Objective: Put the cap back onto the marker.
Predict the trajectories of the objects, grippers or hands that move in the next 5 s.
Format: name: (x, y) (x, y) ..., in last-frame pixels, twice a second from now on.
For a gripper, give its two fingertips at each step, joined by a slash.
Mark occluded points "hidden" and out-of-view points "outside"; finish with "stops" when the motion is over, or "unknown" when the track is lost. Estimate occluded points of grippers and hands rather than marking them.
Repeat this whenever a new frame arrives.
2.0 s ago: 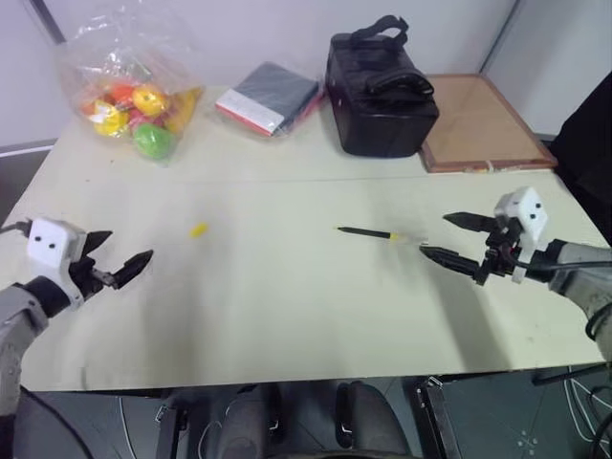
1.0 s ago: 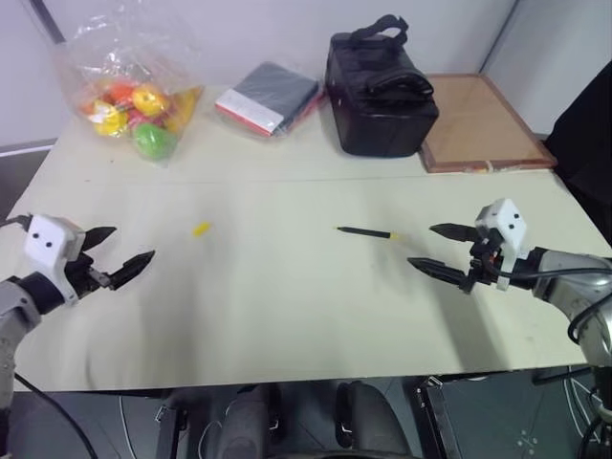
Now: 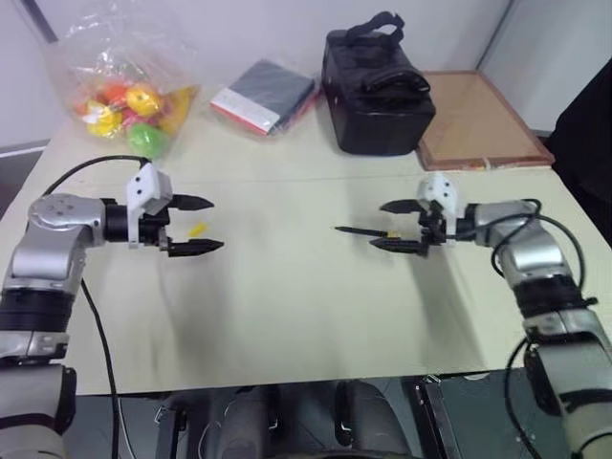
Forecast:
black marker with yellow tip: (368, 232) (368, 232) (368, 232) (367, 232) (360, 217) (346, 210) (339, 205) (344, 205) (355, 201) (368, 186) (352, 186)
yellow marker cap: (200, 229) (200, 229) (200, 229) (200, 229) (200, 229) (200, 229) (200, 229) (202, 230) (213, 222) (260, 191) (290, 193)
left gripper: (214, 205)/(225, 243) (205, 211)/(218, 251) (206, 211)/(222, 249) (200, 207)/(219, 243) (183, 200)/(206, 231) (186, 209)/(209, 236) (194, 216)/(213, 235) (208, 226)/(211, 232) (218, 218)/(221, 224) (267, 188)/(269, 196) (297, 190)/(298, 199)
right gripper: (379, 208)/(369, 242) (356, 215)/(350, 247) (353, 220)/(347, 251) (349, 228)/(346, 238) (338, 215)/(336, 221) (322, 208)/(321, 215) (314, 203)/(313, 212) (319, 203)/(318, 213) (330, 200)/(330, 209) (343, 187)/(343, 196) (327, 187)/(328, 195)

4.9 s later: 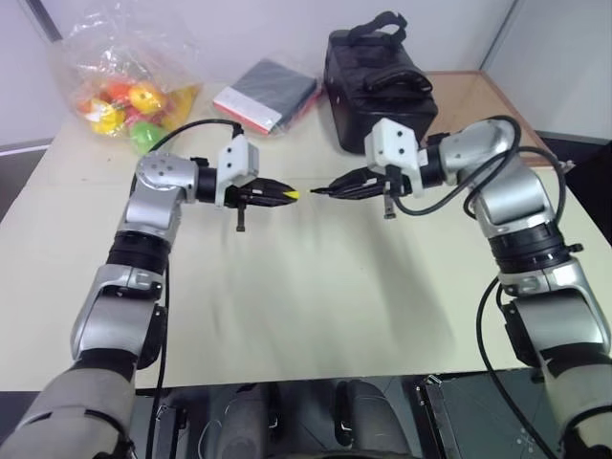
black marker with yellow tip: (353, 186) (349, 187) (348, 189) (348, 189) (345, 192) (347, 193) (348, 195) (350, 199) (348, 201) (346, 202) (339, 200)
yellow marker cap: (289, 194) (294, 189) (289, 189) (295, 192) (303, 196) (306, 196) (310, 198) (313, 203) (312, 203) (311, 203) (307, 200)
left gripper: (295, 191)/(297, 200) (301, 186)/(302, 195) (297, 186)/(298, 195) (302, 190)/(303, 198) (309, 193)/(310, 202) (313, 193)/(313, 202) (316, 195)/(316, 204) (318, 200)/(319, 208) (318, 200)/(319, 209) (318, 201)/(319, 209) (329, 186)/(328, 219)
right gripper: (328, 186)/(329, 195) (324, 187)/(324, 196) (323, 189)/(323, 198) (323, 190)/(323, 199) (322, 193)/(322, 202) (324, 194)/(324, 202) (325, 196)/(325, 204) (327, 201)/(327, 208) (326, 202)/(326, 209) (325, 203)/(325, 210) (319, 199)/(319, 207)

